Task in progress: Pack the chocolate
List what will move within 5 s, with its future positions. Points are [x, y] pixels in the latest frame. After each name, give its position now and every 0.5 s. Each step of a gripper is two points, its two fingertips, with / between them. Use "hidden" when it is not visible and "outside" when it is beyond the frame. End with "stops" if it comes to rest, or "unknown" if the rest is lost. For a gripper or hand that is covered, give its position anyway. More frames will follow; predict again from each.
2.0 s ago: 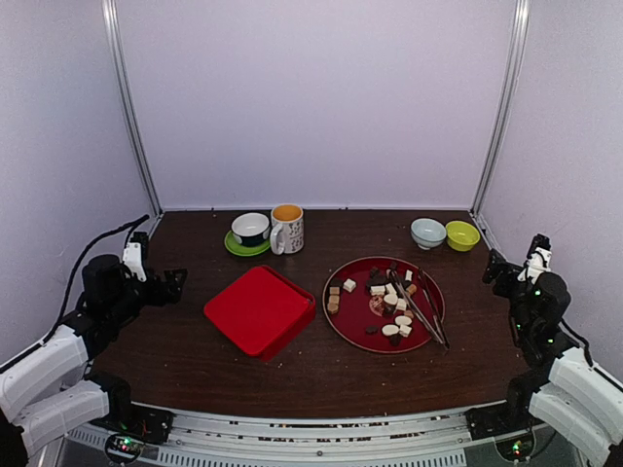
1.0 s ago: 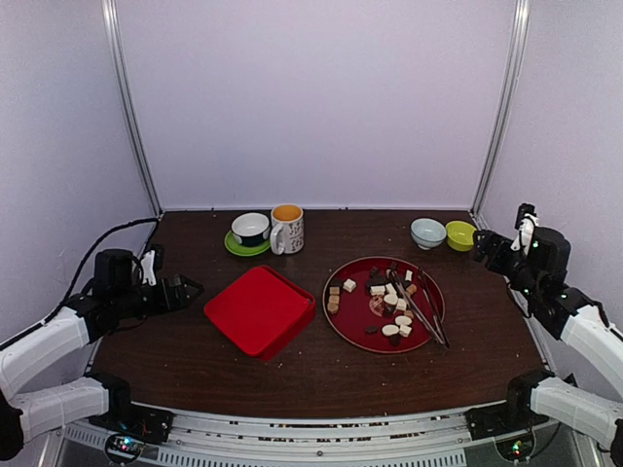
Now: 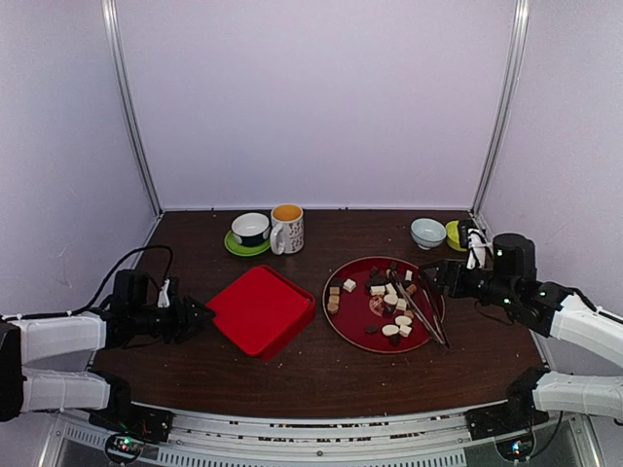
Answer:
red square lid: [258, 309] [258, 309] [261, 309] [259, 306] [255, 305] [236, 276] [195, 227] [153, 240] [153, 267] [165, 287] [176, 297]
left gripper: [213, 316]/[209, 308] [219, 318]/[215, 313] [221, 311]/[219, 307] [218, 308]/[216, 304] [213, 297]/[211, 294] [196, 266]/[194, 263] [159, 217]/[157, 214] [140, 236]/[136, 233] [160, 270]/[156, 267] [173, 308]/[168, 304] [199, 309]/[189, 303]
right gripper: [419, 270]/[433, 262] [410, 270]/[423, 262] [410, 270]/[423, 262] [411, 270]/[423, 262] [388, 277]/[398, 269] [360, 278]/[371, 269] [357, 271]/[368, 263] [364, 268]/[377, 260] [369, 265]/[383, 258] stops

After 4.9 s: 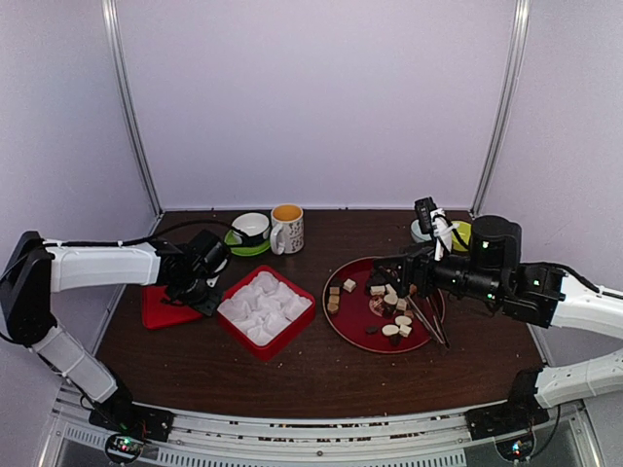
red box with white paper cups: [264, 312] [264, 312] [270, 313] [278, 313] stops
left gripper: [198, 310]/[188, 305] [208, 297]/[195, 291] [218, 310]/[213, 299] [232, 325]/[232, 309] [230, 303]/[228, 287] [195, 266]/[188, 256] [169, 255]/[160, 251] [162, 252]/[153, 252] [164, 254]/[156, 254] stops
right gripper: [373, 265]/[386, 258] [373, 267]/[386, 259] [369, 289]/[379, 279] [353, 311]/[361, 298] [357, 296]/[367, 283] [398, 266]/[409, 256] [417, 268]/[428, 258] [414, 284]/[430, 274] [406, 308]/[433, 303] [409, 311]/[433, 307] [412, 310]/[427, 307]

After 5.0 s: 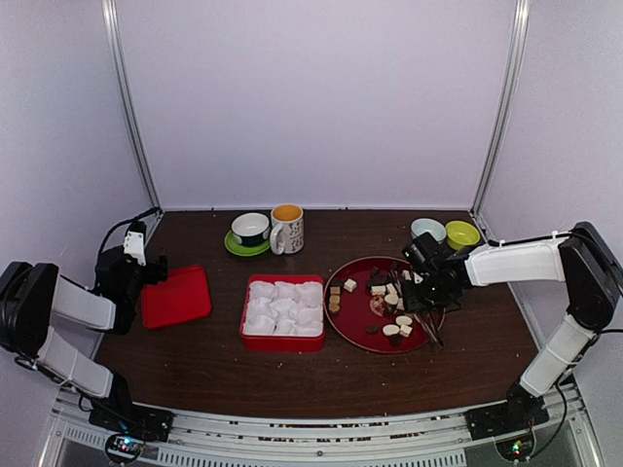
metal tongs: [418, 305] [421, 303] [431, 304] [436, 308] [434, 305] [431, 307] [426, 315] [425, 315] [425, 316] [424, 316] [434, 306]
white chocolate cube: [406, 275] [408, 277] [415, 284] [419, 291] [418, 292] [418, 293] [421, 292] [421, 292] hidden hidden [421, 292]
right gripper: [413, 310]/[426, 307] [416, 309]/[430, 306] [424, 307]/[436, 302] [427, 307]/[438, 302] [425, 306]/[439, 302] [423, 309]/[441, 305] [418, 320]/[438, 317] [417, 327]/[438, 324] [417, 331]/[437, 328] [418, 334]/[436, 332] [429, 323]/[443, 319]

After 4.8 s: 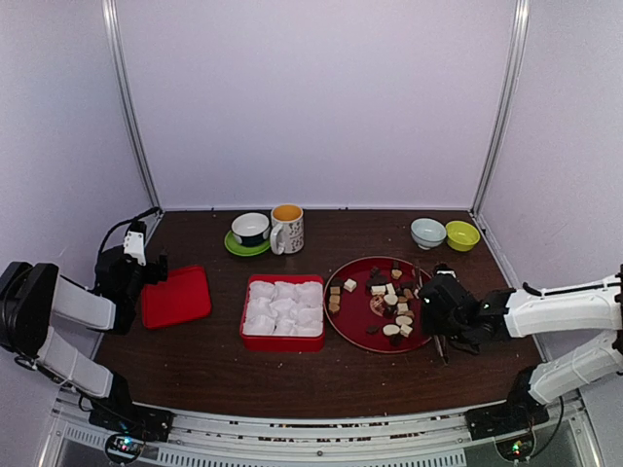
metal tongs: [431, 311] [441, 296] [437, 294] [419, 305] [414, 309] [414, 309] [421, 305] [438, 293] [442, 297] [444, 304] [440, 316]
right gripper: [426, 330]/[440, 326] [435, 308]/[448, 304] [431, 304]/[444, 301] [414, 322]/[430, 319] [410, 328]/[428, 325] [411, 332]/[430, 328] [417, 330]/[437, 326] [432, 312]/[452, 308] [437, 312]/[454, 307] [439, 316]/[455, 311] [436, 334]/[451, 329]

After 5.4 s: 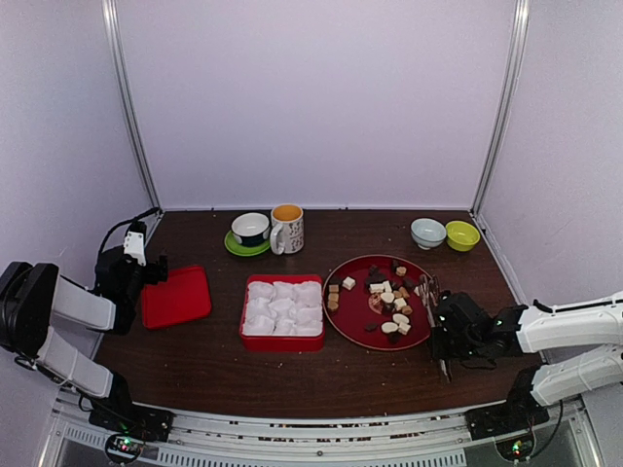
metal tongs: [436, 324] [439, 319] [439, 310] [431, 316] [421, 326] [416, 328] [414, 328] [400, 320] [346, 308] [301, 306] [290, 307]
round dark chocolate: [387, 307] [387, 307] [387, 307] [387, 307] [387, 307] [387, 307] [387, 307] [370, 293] [313, 275] [271, 276] [262, 278]
right gripper: [433, 348]/[447, 343] [435, 340]/[449, 335] [436, 326]/[449, 321] [429, 330]/[444, 324] [420, 341]/[435, 334] [416, 344]/[430, 336] [414, 345]/[428, 338] [399, 335]/[413, 327] [346, 322]/[359, 313] [301, 322]/[314, 313] [289, 323]/[303, 314]

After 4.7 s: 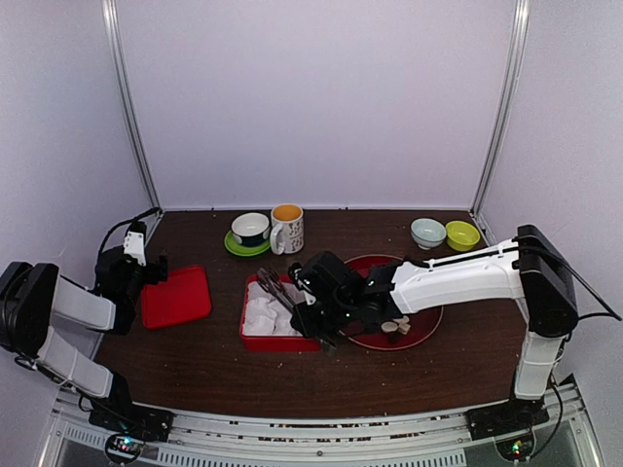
metal tongs: [294, 308] [287, 306] [284, 306] [322, 300] [364, 302] [400, 331] [408, 345] [407, 353] [394, 350] [392, 345] [392, 339]
round dark chocolate: [266, 280] [261, 277] [256, 293] stops
right gripper: [294, 325]/[308, 316] [287, 322]/[300, 313] [282, 321]/[300, 311] [321, 316]/[338, 306] [361, 318]/[379, 308] [401, 345]/[416, 336] [406, 357]/[421, 347] [403, 364]/[419, 353] [392, 361]/[408, 351] [391, 357]/[405, 348] [391, 352]/[404, 343]

